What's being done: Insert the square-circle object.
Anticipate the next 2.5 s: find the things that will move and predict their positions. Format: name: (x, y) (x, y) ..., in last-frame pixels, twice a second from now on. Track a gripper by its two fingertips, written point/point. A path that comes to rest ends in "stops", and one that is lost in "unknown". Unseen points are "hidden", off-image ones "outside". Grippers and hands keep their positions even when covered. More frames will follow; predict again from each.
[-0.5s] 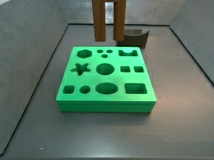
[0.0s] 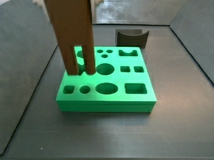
brown two-pronged square-circle peg: (71, 28) (70, 45) (68, 54) (67, 57) (68, 62) (68, 67)
robot gripper: (50, 23)/(94, 23) (49, 39)/(92, 39) (48, 48)/(90, 48) (47, 52)/(88, 52) (49, 58)/(88, 58) (50, 63)/(87, 64)

